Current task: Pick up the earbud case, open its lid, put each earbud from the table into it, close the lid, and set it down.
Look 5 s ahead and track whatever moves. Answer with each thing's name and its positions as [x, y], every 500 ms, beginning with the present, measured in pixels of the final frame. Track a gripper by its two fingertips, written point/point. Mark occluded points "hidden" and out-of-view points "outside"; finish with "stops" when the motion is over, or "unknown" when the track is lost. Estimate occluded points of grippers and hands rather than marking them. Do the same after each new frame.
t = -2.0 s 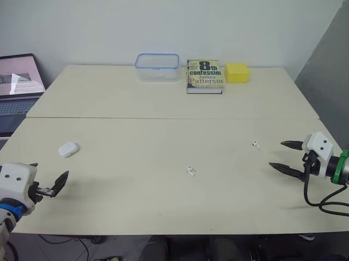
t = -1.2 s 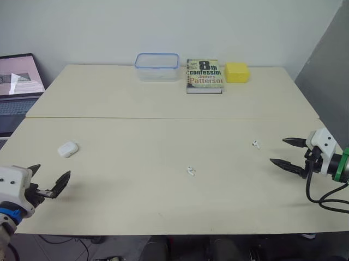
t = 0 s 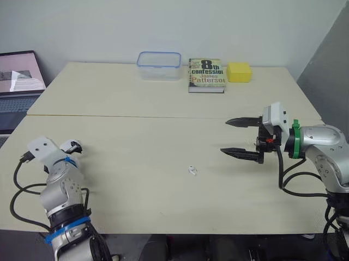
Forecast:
white earbud case: [69, 149] [71, 147] [84, 146] [148, 148] [191, 153] [193, 153] [193, 152] [195, 151] [204, 151] [203, 152] [204, 156]
left gripper: [56, 156]/[76, 143] [61, 153]/[80, 143] [74, 149]/[93, 144] [144, 143]/[155, 154] [191, 141]/[196, 163] [193, 141]/[197, 164] [193, 141]/[196, 163] [191, 136]/[198, 165] [191, 136]/[197, 163] [197, 141]/[202, 166] [200, 151]/[203, 160]
right gripper: [225, 123]/[220, 150] [220, 124]/[215, 152] [221, 126]/[216, 154] [222, 138]/[217, 160] [208, 153]/[202, 167] [198, 153]/[192, 162] [195, 154]/[191, 160] [197, 152]/[194, 159] [207, 148]/[206, 158] [206, 148]/[204, 159] [208, 151]/[206, 163]

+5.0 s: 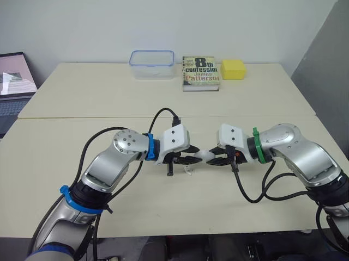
white earbud case: [204, 156] [202, 155] [202, 155] [200, 157] [200, 158] [200, 159] [191, 154] [172, 139] [160, 130] [160, 131] [160, 133]
left gripper: [200, 151]/[203, 160] [199, 149]/[202, 165] [199, 150]/[203, 164] [198, 153]/[202, 163] [199, 155]/[204, 164] [198, 158]/[203, 166] [189, 154]/[195, 162] [170, 141]/[178, 146] [159, 133]/[167, 137] [159, 134]/[167, 138] [159, 136]/[167, 140]
right gripper: [208, 151]/[206, 163] [206, 150]/[204, 161] [206, 150]/[204, 163] [214, 140]/[214, 164] [209, 134]/[212, 164] [204, 131]/[206, 161] [209, 127]/[210, 156] [221, 125]/[219, 154] [225, 132]/[221, 160] [216, 152]/[210, 180] [200, 159]/[191, 182]

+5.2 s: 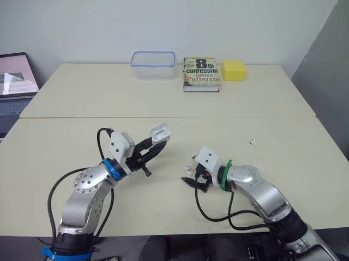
white earbud case: [160, 134] [160, 137] [159, 139] [160, 141] [160, 143] [162, 145] [164, 147] [168, 140] [173, 133] [177, 128] [177, 126]
white earbud: [191, 171] [211, 177] [232, 183] [242, 188] [250, 193] [253, 194] [251, 194] [229, 167] [207, 140] [185, 118] [176, 121]
left gripper: [159, 137]/[167, 141] [158, 139]/[167, 144] [158, 141]/[166, 146] [158, 143]/[167, 148] [159, 145]/[167, 150] [160, 147]/[168, 152] [162, 150]/[170, 154] [167, 143]/[175, 147] [172, 136]/[180, 140] [176, 130]/[185, 135] [177, 129]/[186, 134]
right gripper: [193, 158]/[181, 178] [210, 169]/[204, 183] [227, 179]/[227, 187] [236, 180]/[238, 192] [243, 178]/[247, 197] [248, 177]/[250, 199] [252, 177]/[249, 200] [230, 155]/[226, 172] [207, 133]/[204, 144] [184, 114]/[181, 121] [175, 117]/[171, 122]

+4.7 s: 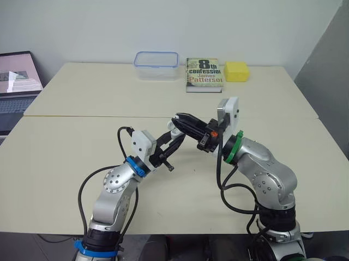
white earbud: [177, 118] [176, 123] [177, 125] [176, 127] [177, 128] [177, 127] [177, 129] [177, 130] [176, 134] [176, 135] [175, 137]
white earbud: hidden [256, 145] [256, 145] [256, 145] [256, 145] hidden hidden hidden [251, 172] [256, 180] [262, 189]
right gripper: [176, 114]/[171, 119] [175, 119]/[170, 125] [177, 120]/[172, 125] [180, 119]/[168, 131] [201, 116]/[185, 132] [235, 115]/[218, 132] [245, 127]/[232, 137] [254, 139]/[246, 142] [248, 164]/[247, 169] [254, 172]/[255, 183] [263, 175]/[267, 193]

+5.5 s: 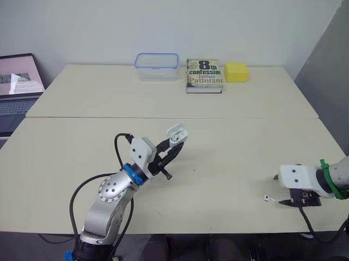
white earbud case: [177, 135] [178, 137] [178, 138] [178, 135] [179, 131] [180, 126] [181, 126] [182, 128] [182, 128] [184, 129] [194, 136]
white earbud: [175, 138] [176, 140] [176, 141] [177, 139] [178, 134] [179, 130] [180, 130] [180, 131] [181, 131] [183, 132] [190, 139]
white earbud: [269, 198] [269, 198] [267, 198] [248, 180] [220, 152] [191, 124] [186, 121] [187, 124] [188, 127] [190, 128] [200, 136]
left gripper: [175, 138]/[184, 142] [175, 140]/[185, 144] [176, 141]/[185, 145] [176, 138]/[186, 142] [177, 134]/[187, 137] [179, 129]/[188, 133] [180, 129]/[189, 133] [180, 131]/[190, 135] [181, 131]/[190, 135] [182, 132]/[192, 136] [190, 139]/[200, 145]
right gripper: [273, 178]/[278, 202] [268, 183]/[269, 206] [263, 190]/[263, 204] [245, 177]/[244, 184] [218, 148]/[215, 155] [190, 118]/[186, 126] [186, 115]/[181, 123] [187, 118]/[182, 126] [196, 109]/[183, 133] [211, 92]/[202, 116] [201, 111]/[201, 113]

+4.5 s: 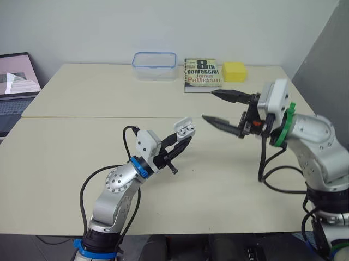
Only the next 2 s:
white earbud case: [184, 129] [194, 136] [199, 143] [196, 151] [191, 156]
white earbud: [183, 132] [190, 139] hidden hidden hidden
white earbud: [190, 128] [200, 136] hidden hidden hidden
left gripper: [182, 132]/[192, 136] [190, 139]/[200, 145] [195, 142]/[204, 150] [194, 149]/[201, 156] [191, 154]/[196, 160]
right gripper: [211, 92]/[202, 116] [201, 111]/[201, 113] [197, 127]/[197, 129] [206, 134]/[206, 136] [215, 134]/[215, 136]

